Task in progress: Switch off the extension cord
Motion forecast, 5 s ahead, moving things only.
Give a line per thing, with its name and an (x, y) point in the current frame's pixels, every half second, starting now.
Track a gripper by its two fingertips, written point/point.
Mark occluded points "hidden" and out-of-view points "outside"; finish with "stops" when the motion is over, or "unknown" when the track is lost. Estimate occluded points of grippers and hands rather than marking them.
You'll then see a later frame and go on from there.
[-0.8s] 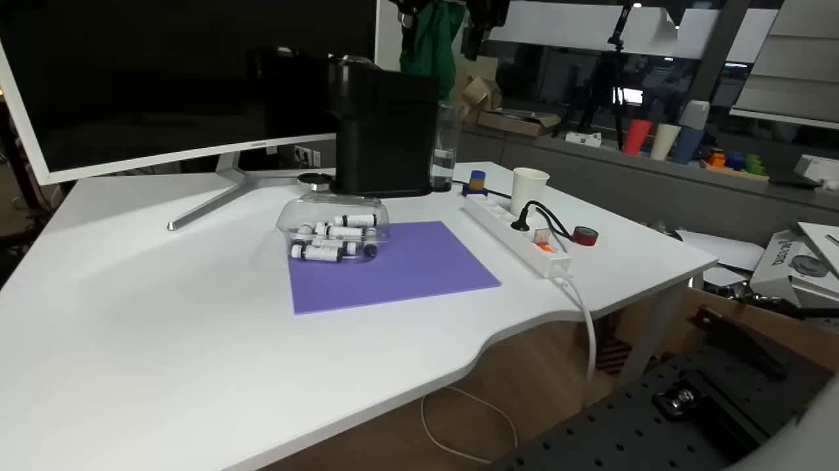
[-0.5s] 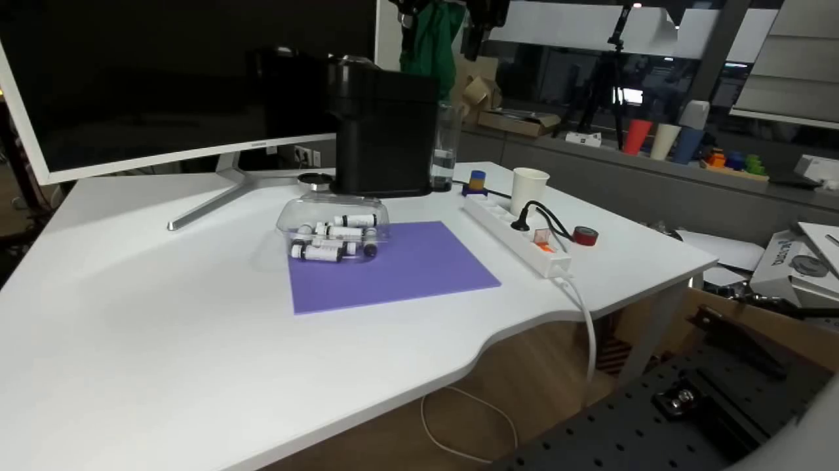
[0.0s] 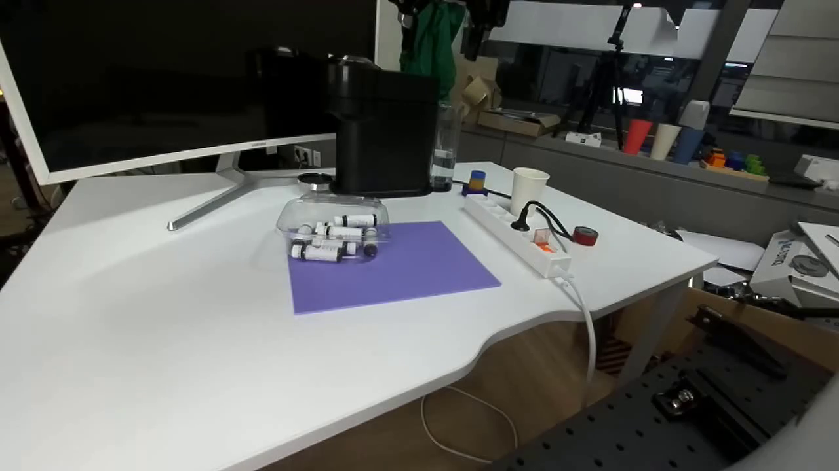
gripper: (467, 57)/(411, 49) (485, 81)/(432, 77) (535, 151)/(490, 154) (555, 197)/(515, 206) (547, 201)/(514, 208) (547, 215)/(534, 218) (555, 226)/(554, 226) (555, 231)/(554, 231) (554, 233)/(553, 233) (547, 238)/(546, 238) (539, 242)/(539, 242)

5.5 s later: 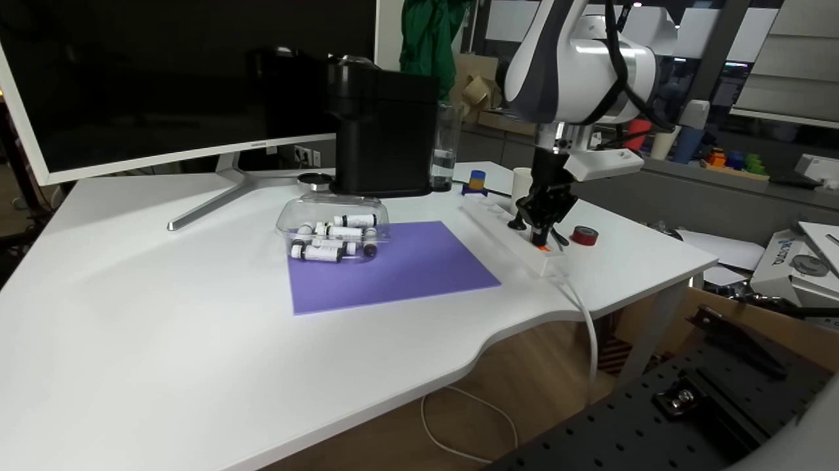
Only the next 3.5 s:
gripper: (539, 242)/(539, 242) (539, 242)/(539, 242) (542, 246)/(542, 246) (543, 247)/(543, 247) (542, 248)/(542, 248) (539, 240)/(539, 240) (543, 204)/(529, 208) (563, 185)/(528, 191)

